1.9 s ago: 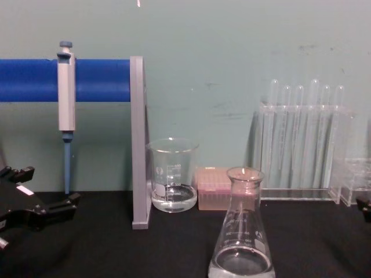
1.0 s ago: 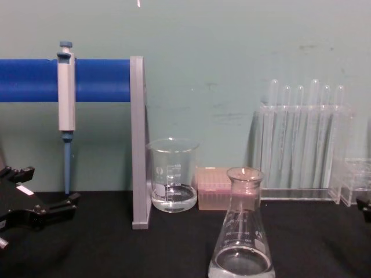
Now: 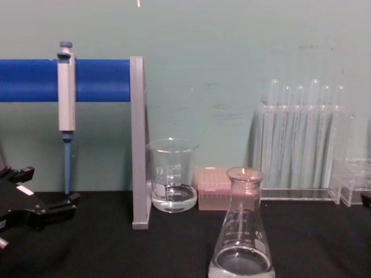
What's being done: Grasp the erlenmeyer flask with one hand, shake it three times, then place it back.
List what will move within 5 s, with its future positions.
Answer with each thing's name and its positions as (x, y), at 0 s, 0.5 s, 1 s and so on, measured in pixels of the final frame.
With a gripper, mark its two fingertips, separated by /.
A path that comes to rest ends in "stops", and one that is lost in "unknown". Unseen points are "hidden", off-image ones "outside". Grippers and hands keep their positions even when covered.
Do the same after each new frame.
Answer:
robot's right gripper: (366, 196)/outside (365, 203)/outside (346, 209)/outside (321, 207)/(357, 176) (293, 204)/(326, 173) (278, 197)/(308, 170) (267, 197)/(296, 171) (255, 196)/(283, 172) (243, 197)/(270, 174) (232, 199)/(259, 176) (225, 198)/(252, 176)

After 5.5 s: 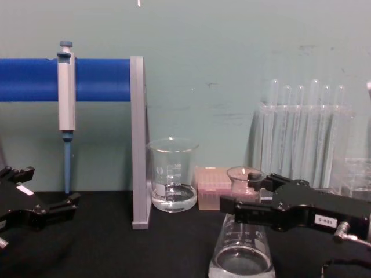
glass erlenmeyer flask: (242, 233) (242, 233) (242, 233) (243, 232) (244, 224) (244, 205) (244, 186) (252, 168) (254, 169) (221, 180) (197, 187)
robot's right gripper: (221, 200)/(249, 177) (222, 199)/(249, 177) (224, 197)/(246, 179) (229, 193)/(242, 183) (229, 193)/(242, 183) (229, 189)/(241, 180) (232, 144)/(246, 137) (244, 115)/(260, 109) (248, 119)/(265, 113) (213, 127)/(228, 119) (176, 137)/(192, 127)

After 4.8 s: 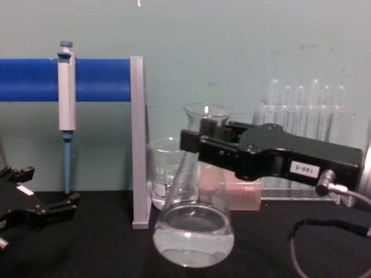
glass erlenmeyer flask: (197, 188) (199, 185) (263, 168) (331, 162) (345, 159) (296, 159) (232, 168) (194, 178) (223, 168) (300, 160) (354, 160)
robot's right gripper: (184, 135)/(200, 125) (187, 133)/(204, 123) (254, 118)/(273, 111) (332, 118)/(353, 112) (346, 114)/(367, 109) (285, 112)/(305, 105) (210, 120)/(228, 111) (173, 129)/(191, 119) (208, 120)/(227, 111) (293, 114)/(313, 107) (351, 114)/outside

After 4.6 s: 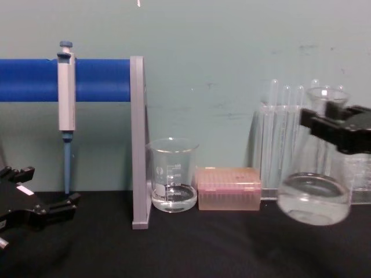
glass erlenmeyer flask: (317, 159) (363, 160) (359, 159) (338, 157) (297, 158) (254, 163) (235, 166) (233, 173) (231, 191) (228, 210) (225, 219)
robot's right gripper: (306, 114)/(327, 107) (355, 114)/outside (355, 114)/outside (333, 110)/(354, 104) (288, 112)/(307, 105) (241, 115)/(257, 108) (222, 119)/(238, 111) (222, 125)/(237, 116) (218, 145)/(232, 136) (214, 164)/(227, 154) (210, 176)/(223, 166)

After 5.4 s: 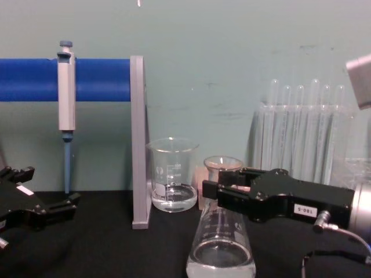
glass erlenmeyer flask: (221, 226) (219, 235) (218, 241) stops
robot's right gripper: (206, 183)/(219, 173) (203, 192)/(216, 181) (202, 199)/(215, 188) (202, 202)/(214, 190) (201, 204)/(214, 192) (202, 204)/(215, 192) (201, 210)/(216, 196) (195, 214)/(222, 189) (194, 213)/(223, 187) (194, 213)/(222, 187) (200, 213)/(227, 187)

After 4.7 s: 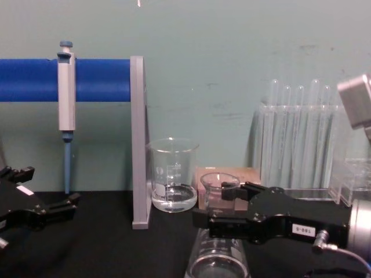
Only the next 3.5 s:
robot's right gripper: (195, 213)/(222, 187) (207, 212)/(235, 186) (232, 214)/(260, 189) (272, 202)/(302, 182) (291, 191)/(327, 174) (298, 181)/(338, 170) (289, 186)/(329, 176) (283, 190)/(322, 180)

